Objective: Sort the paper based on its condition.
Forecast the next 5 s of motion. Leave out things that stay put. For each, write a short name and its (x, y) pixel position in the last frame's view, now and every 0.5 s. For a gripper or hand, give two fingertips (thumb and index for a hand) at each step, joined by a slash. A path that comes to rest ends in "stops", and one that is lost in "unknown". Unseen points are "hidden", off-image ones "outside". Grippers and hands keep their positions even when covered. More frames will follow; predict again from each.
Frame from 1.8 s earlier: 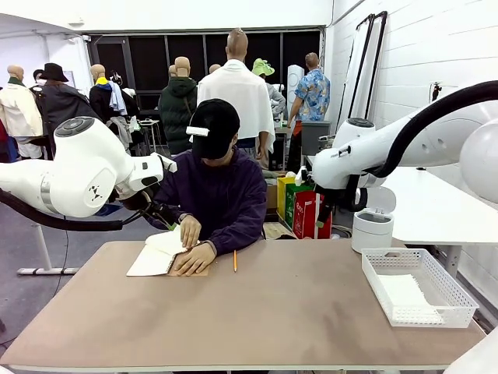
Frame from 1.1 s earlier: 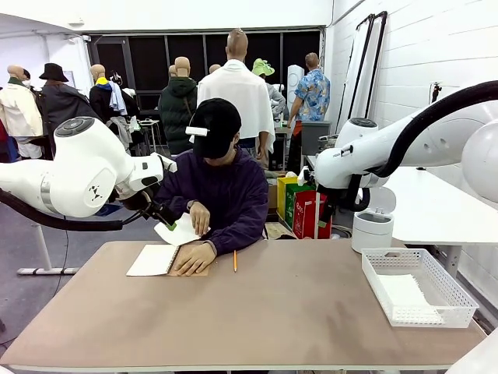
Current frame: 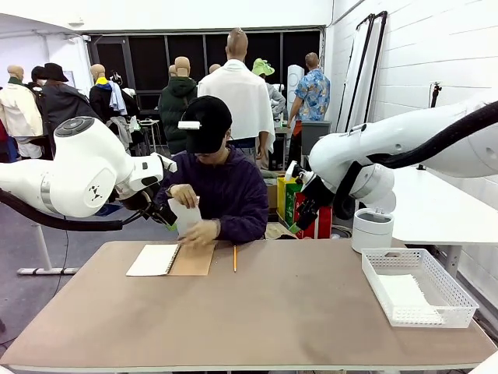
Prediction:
white sheet of notebook paper: (187, 217) (189, 221) (199, 210) (191, 209) (208, 216) (235, 218) (251, 228) (254, 230) (256, 231) stops
right gripper: (290, 230)/(293, 232) (286, 233)/(289, 235) (286, 233)/(289, 235) (286, 233)/(289, 235) (286, 233)/(289, 235) (286, 233)/(289, 235) (278, 221)/(281, 225) (281, 213)/(291, 224) (281, 213)/(291, 224) (279, 212)/(291, 230) (277, 211)/(290, 235)
hand on the left: (197, 199)/(195, 207) (196, 204)/(194, 212) (183, 207)/(184, 216) (190, 218)/(183, 223) (189, 213)/(191, 226) (191, 232)/(190, 240) stops
hand on the right: (185, 233)/(178, 242) (202, 223)/(198, 229) (214, 219)/(207, 223) (217, 212)/(213, 224) (220, 217)/(215, 224) (244, 217)/(237, 224) (253, 227)/(251, 235) (254, 229)/(254, 238) stops

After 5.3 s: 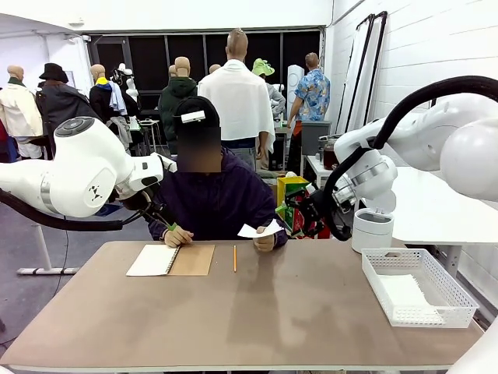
white sheet of notebook paper: (260, 230) (261, 230) (261, 230) (259, 232) (263, 234) (292, 234) (321, 235) (325, 237) (342, 240) (369, 247) (386, 254)
right gripper: (275, 210)/(290, 238) (274, 215)/(289, 242) (272, 217)/(281, 238) (272, 223)/(277, 233) (277, 227)/(278, 229) (303, 227)/(305, 228) (330, 227)/(331, 228) (333, 228)/(335, 229) (350, 231)/(352, 232) (377, 239)/(378, 240) (393, 246)/(395, 247)
hand on the right: (258, 231)/(254, 238) (258, 231)/(254, 238) (258, 231)/(254, 238) (257, 228)/(254, 239) (254, 228)/(251, 241) (237, 239)/(234, 251) (221, 250)/(217, 261) (220, 250)/(218, 260) (220, 247)/(218, 257) (220, 248)/(218, 258) (230, 239)/(227, 248)

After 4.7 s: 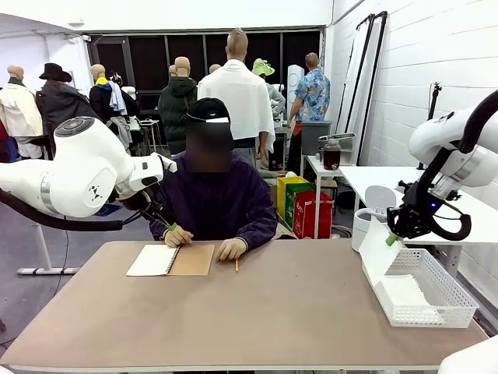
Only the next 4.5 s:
white sheet of notebook paper: (380, 251) (390, 256) (400, 261) (397, 272) (397, 280) (399, 284) (403, 286) (405, 289) (405, 294) (405, 294)
right gripper: (387, 243)/(389, 244) (397, 248)/(399, 249) (407, 253)/(409, 254) (405, 266)/(407, 266) (402, 274)/(404, 275) (402, 281)/(408, 280) (394, 282)/(421, 283) (390, 280)/(427, 285) stops
hand on the left: (193, 235)/(191, 241) (193, 235)/(191, 241) (193, 235)/(191, 241) (194, 235)/(191, 241) (194, 236)/(191, 242) (194, 236)/(191, 242) (194, 237)/(191, 242) (194, 236)/(191, 242) (191, 235)/(188, 242) (177, 242)/(170, 250)
hand on the right: (220, 250)/(218, 260) (237, 231)/(233, 240) (254, 212)/(249, 219) outside outside outside outside outside outside outside

